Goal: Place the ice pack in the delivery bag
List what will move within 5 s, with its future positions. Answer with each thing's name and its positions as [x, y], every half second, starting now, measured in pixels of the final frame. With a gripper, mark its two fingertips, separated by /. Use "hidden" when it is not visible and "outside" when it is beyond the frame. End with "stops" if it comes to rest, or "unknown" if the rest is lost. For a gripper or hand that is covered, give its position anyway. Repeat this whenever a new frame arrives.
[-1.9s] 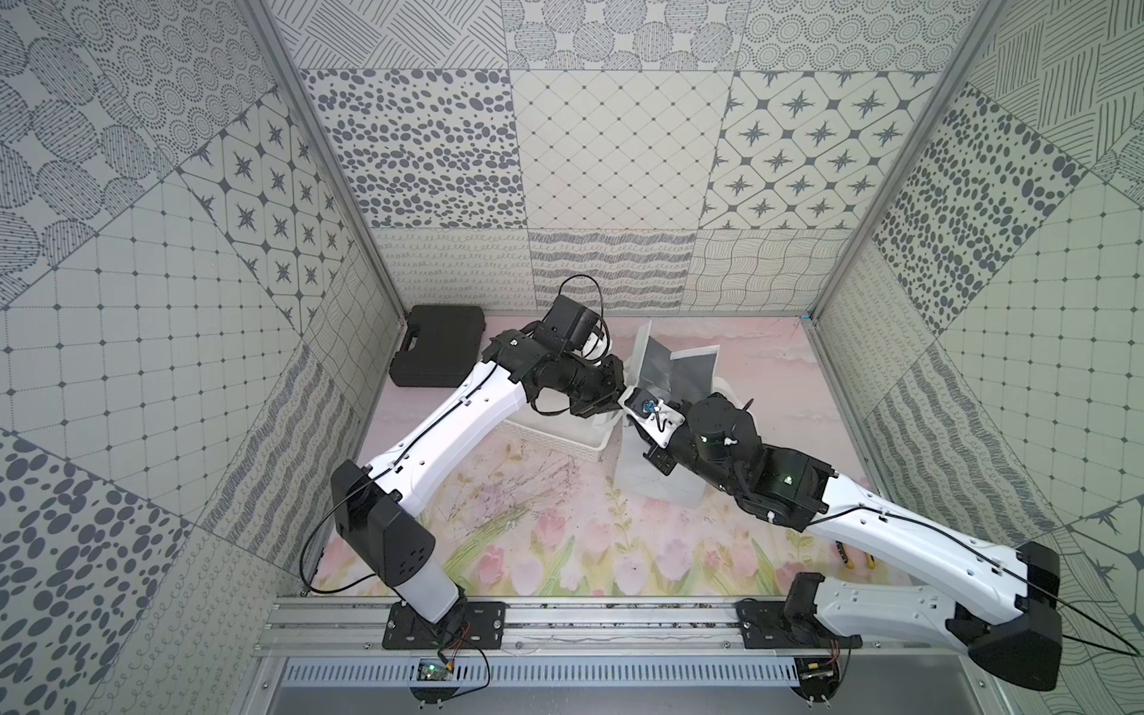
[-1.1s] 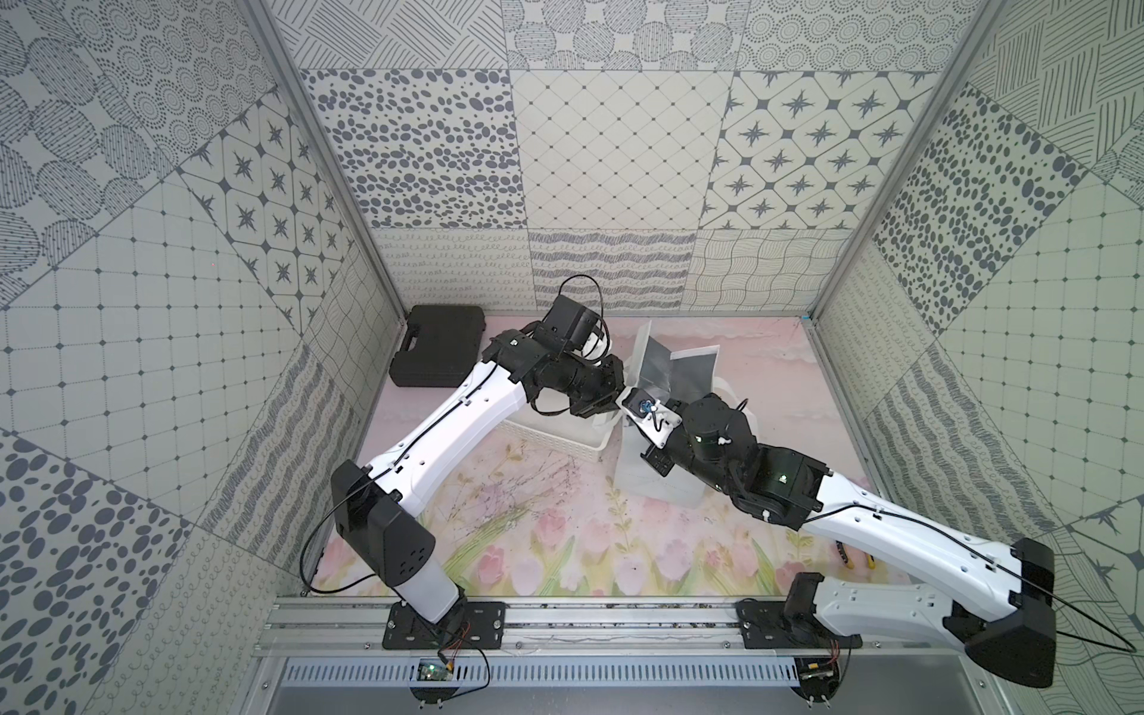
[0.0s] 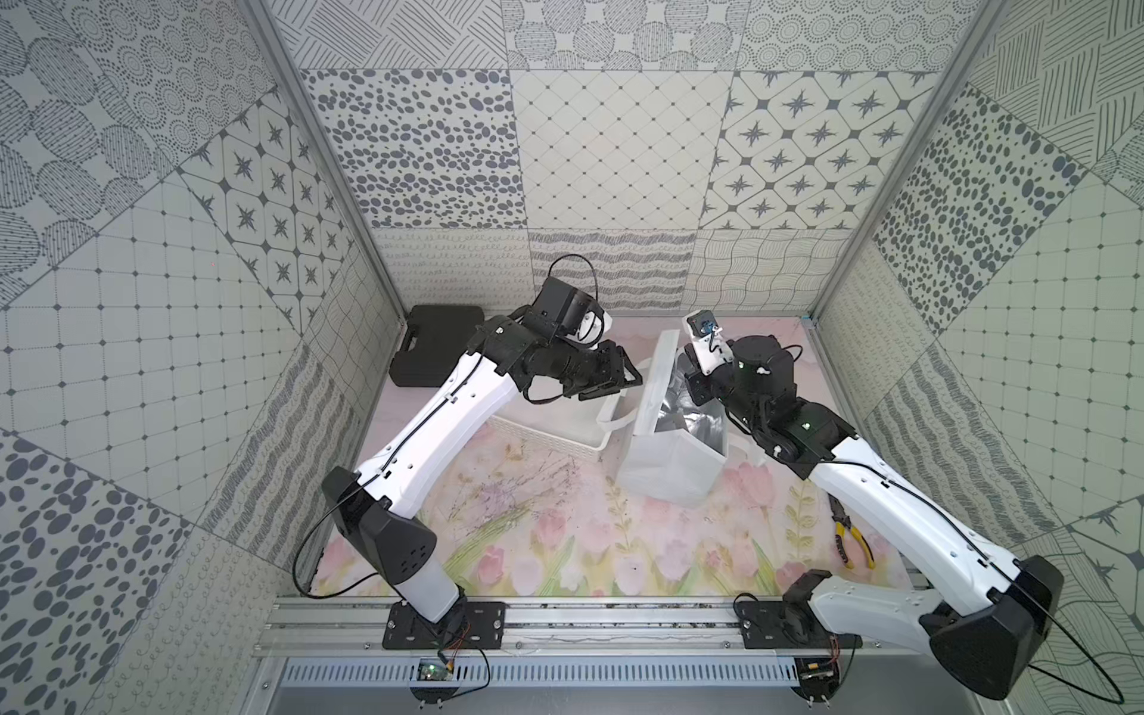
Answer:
white insulated delivery bag: [670, 425] [669, 427] [665, 427] [672, 427] [681, 427] [690, 425] stops
white paper strip: [661, 375] hidden [688, 352] [724, 334] [752, 348] [771, 359] stops
robot's left gripper: [620, 389]/[641, 382] [646, 392]/[673, 397] [631, 395]/[646, 401] [614, 389]/[627, 395] [607, 389]/[620, 394] [611, 388]/[623, 393] [622, 375]/[638, 381] [668, 382]/[697, 409] [678, 352]/[694, 370] [672, 342]/[685, 358] [679, 355]/[690, 368]
robot's right gripper: [687, 348]/[688, 347] [697, 341]/[698, 340] [709, 336]/[710, 336] [792, 312]/[793, 312] [841, 346]/[842, 346] [838, 388]/[838, 389] [837, 383]/[838, 384] [831, 376]/[832, 376] [816, 368]/[817, 369] stops

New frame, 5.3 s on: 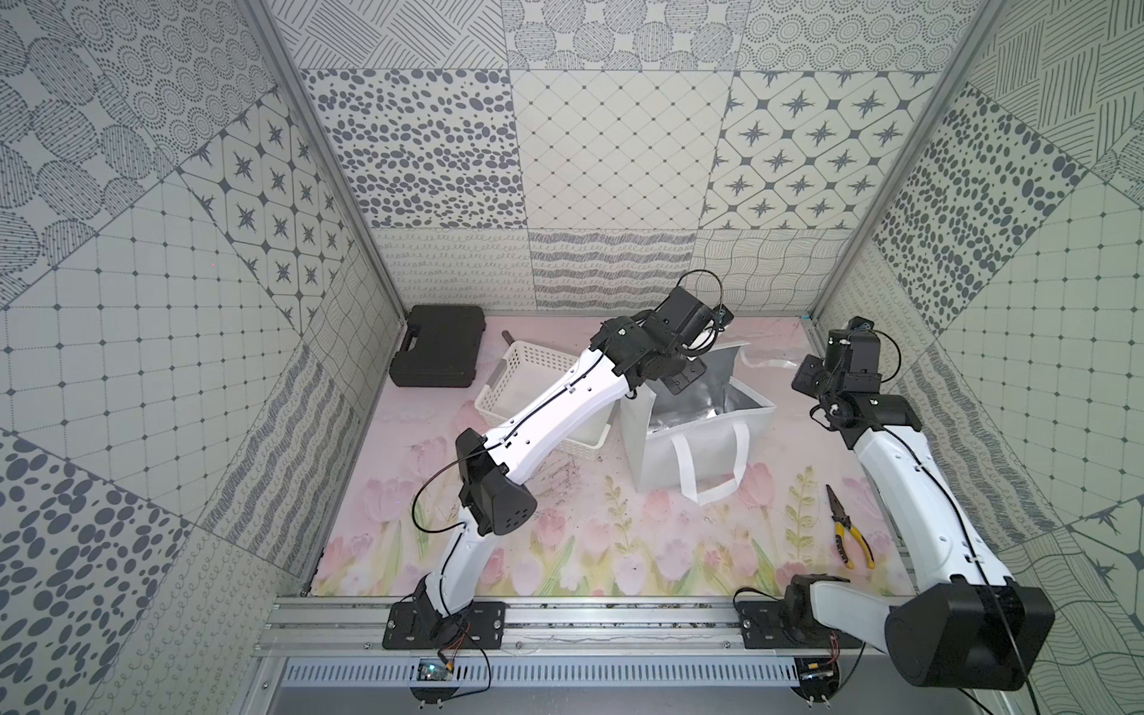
white paper strip: [769, 361] [819, 438] [819, 438] hidden [819, 438] stops
robot's left gripper: [684, 360]/[684, 360] [677, 355]/[678, 355] [676, 352]/[677, 353] [654, 333]/[672, 348] [590, 343]/[612, 350] [616, 361]/[634, 363] [626, 367]/[642, 367] [631, 383]/[644, 382] [630, 398]/[641, 397] stops
robot's right gripper: [819, 370]/[820, 370] [858, 402]/[860, 403] [794, 392]/[814, 402] [764, 376]/[800, 386] [708, 426]/[737, 424] [676, 452]/[704, 443] [684, 459]/[713, 448] [665, 444]/[686, 438] [652, 420]/[670, 416] [656, 408]/[673, 406] [655, 403]/[672, 401]

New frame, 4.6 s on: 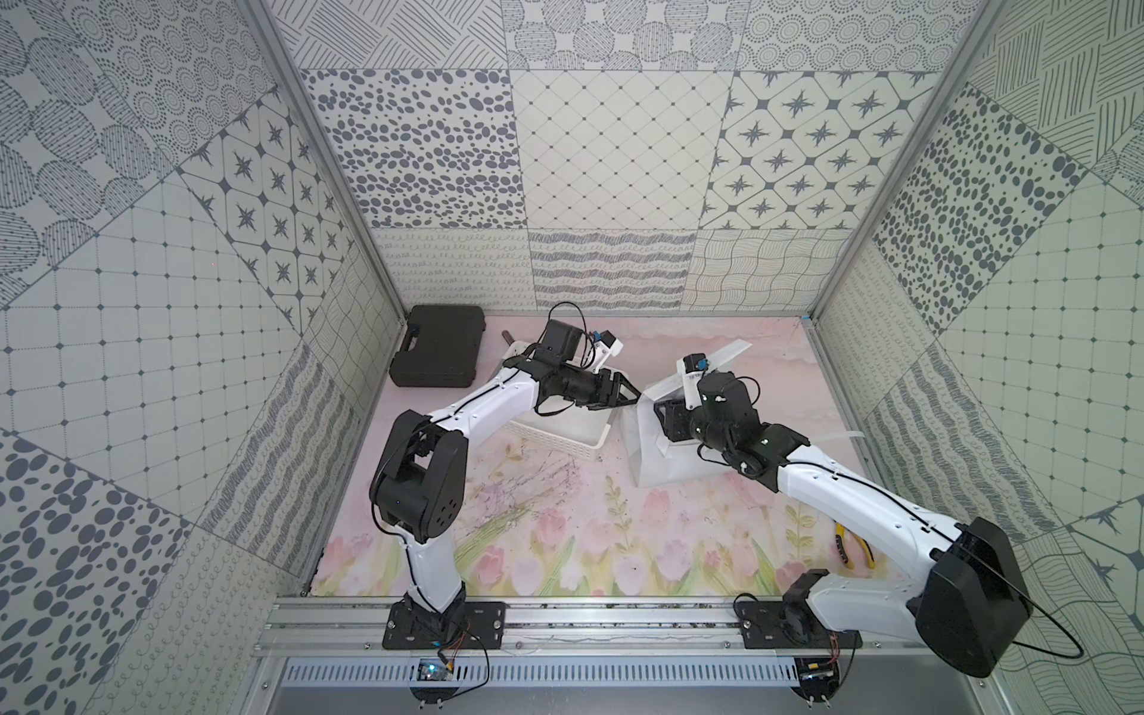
robot's left gripper: [627, 402]/[642, 399] [627, 398]/[642, 395] [630, 382]/[640, 377] [630, 377]/[634, 370] [630, 373]/[633, 366] [635, 377]/[639, 375] [644, 386]/[654, 392] [640, 391]/[651, 401] [644, 396]/[657, 409] [643, 394]/[653, 402] [652, 398]/[657, 403]

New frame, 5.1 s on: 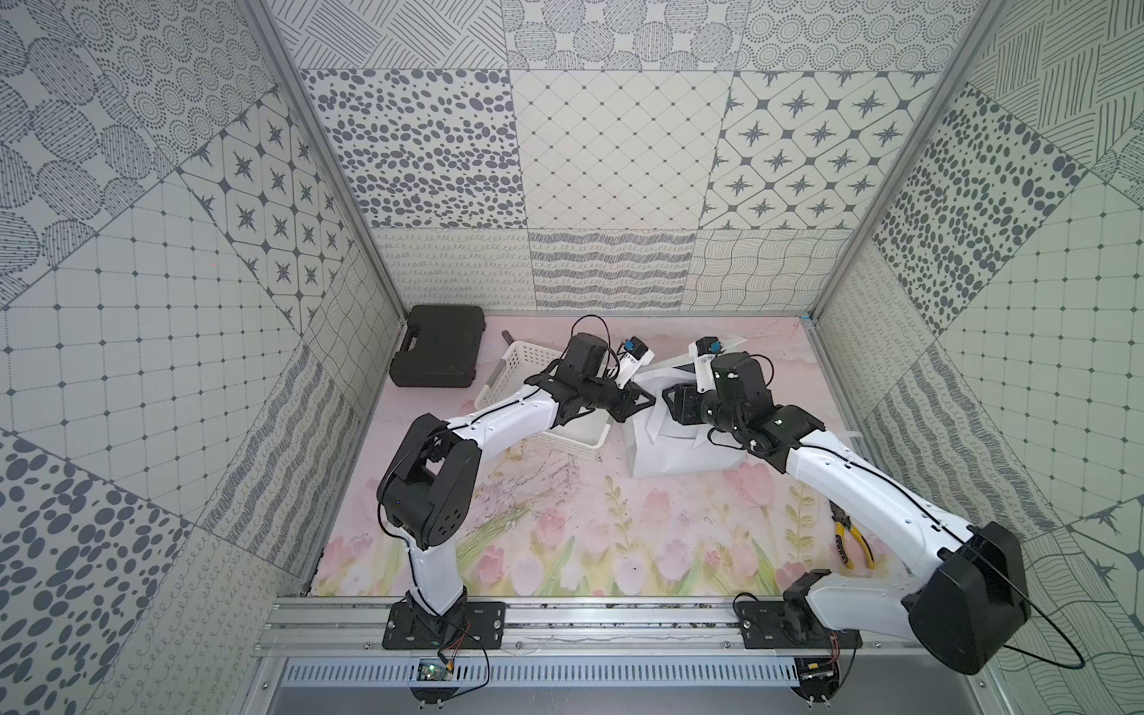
white insulated delivery bag: [688, 413] [688, 413] [687, 413] [685, 412] [693, 416] [693, 425] [693, 427] [693, 430] [693, 433] stops
robot's right gripper: [665, 392]/[685, 391] [712, 409]/[738, 407] [733, 404]/[753, 405] [724, 384]/[725, 384] [734, 413]/[737, 413] [737, 382]/[760, 380] [710, 350]/[735, 343] [668, 345]/[692, 334] [659, 373]/[672, 366] [658, 391]/[671, 380] [655, 400]/[667, 387]

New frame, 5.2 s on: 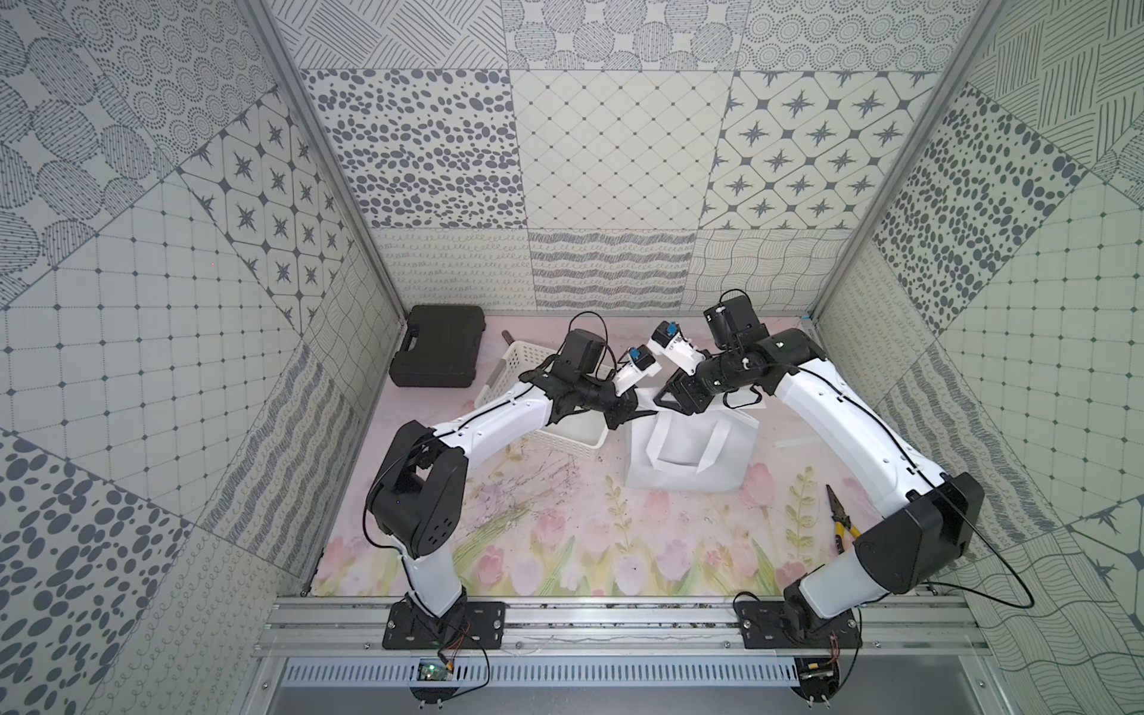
robot's left gripper: [656, 409]/[657, 410] [655, 413]/[655, 414] [649, 416]/[653, 423] [635, 415]/[642, 427] [619, 415]/[627, 427] [630, 406]/[638, 414] [643, 408]/[643, 409] [643, 389]/[651, 398] [677, 372]/[687, 383] [708, 392]/[716, 401] [707, 404]/[711, 409]
robot's right gripper: [655, 403]/[667, 388] [653, 409]/[663, 393] [649, 416]/[658, 399] [648, 415]/[654, 402] [644, 414]/[649, 406] [645, 420]/[650, 411] [646, 422]/[658, 403] [703, 407]/[736, 385] [734, 442]/[771, 433] [735, 427]/[756, 425] [728, 408]/[742, 408]

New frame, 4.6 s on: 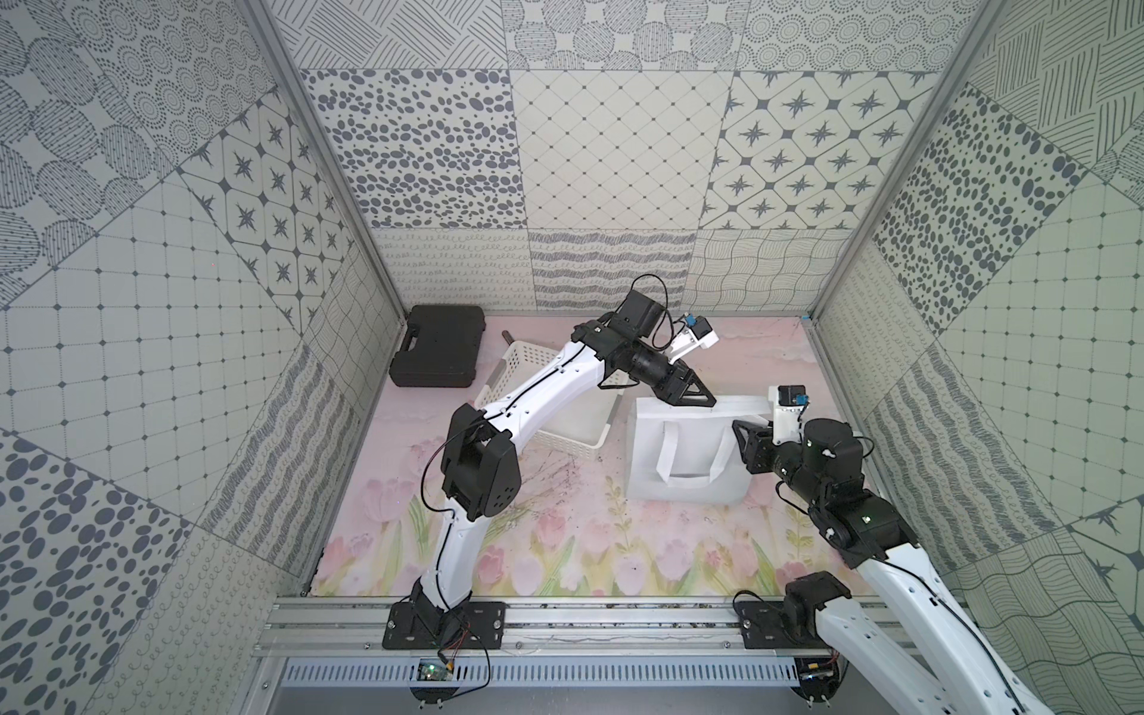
robot's left gripper: [708, 396]/[715, 404] [706, 405]/[710, 410] [700, 409]/[702, 412] [699, 413]/[700, 414] [698, 414]/[699, 416] [697, 413]/[698, 415] [694, 415]/[695, 416] [690, 410]/[697, 421] [710, 392]/[719, 404] stops
robot's right gripper: [734, 423]/[753, 422] [727, 408]/[741, 407] [727, 409]/[745, 409] [732, 414]/[761, 419] [740, 409]/[763, 419] [744, 435]/[756, 441] [736, 418]/[743, 422] [736, 416]/[742, 419] [728, 416]/[733, 418] [719, 414]/[725, 415] [720, 411]/[738, 415]

